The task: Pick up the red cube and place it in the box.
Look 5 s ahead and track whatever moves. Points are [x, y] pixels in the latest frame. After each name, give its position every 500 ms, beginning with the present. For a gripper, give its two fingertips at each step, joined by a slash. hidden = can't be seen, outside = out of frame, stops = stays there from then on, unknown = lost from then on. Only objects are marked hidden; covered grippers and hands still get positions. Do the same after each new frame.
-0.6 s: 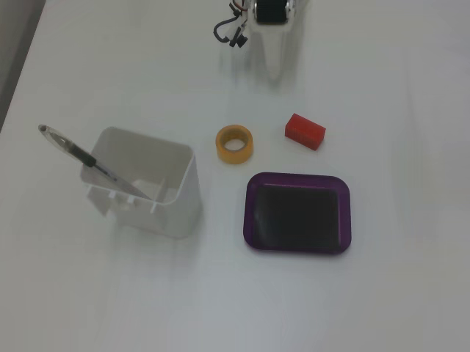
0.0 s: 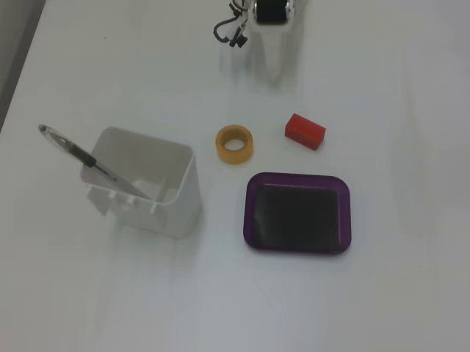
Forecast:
red block: [305, 131] [305, 131] [305, 131] [306, 129] [308, 124] [310, 119] [325, 112] [336, 156] [318, 201] [310, 213] [315, 217]
gripper: [272, 75]/[272, 75] [274, 65]/[274, 65] [306, 66]/[306, 67] [316, 100]/[309, 117] [313, 116]/[306, 135] [315, 126]/[313, 130] [330, 102]/[332, 104] [338, 161]/[341, 164] [332, 204]/[334, 207] [320, 207]/[323, 213] [327, 192]/[330, 212]

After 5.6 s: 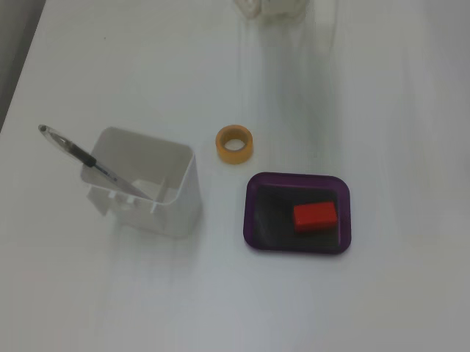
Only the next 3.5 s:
gripper: [319, 44]/[323, 55] [298, 51]/[300, 62] [282, 81]/[282, 88] [281, 78]/[280, 84] [280, 77]/[280, 77] stops

